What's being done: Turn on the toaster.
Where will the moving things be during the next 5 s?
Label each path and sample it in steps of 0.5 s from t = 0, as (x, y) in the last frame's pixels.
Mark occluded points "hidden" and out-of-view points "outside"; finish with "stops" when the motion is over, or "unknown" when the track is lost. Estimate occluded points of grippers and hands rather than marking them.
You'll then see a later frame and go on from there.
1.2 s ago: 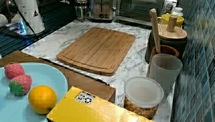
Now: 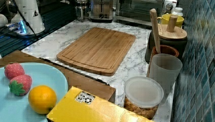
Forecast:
black toaster lever: (101, 3) (101, 3) (101, 3) (101, 3) (101, 3) (101, 3) (101, 3) (101, 3) (101, 6) (101, 9) (101, 9)

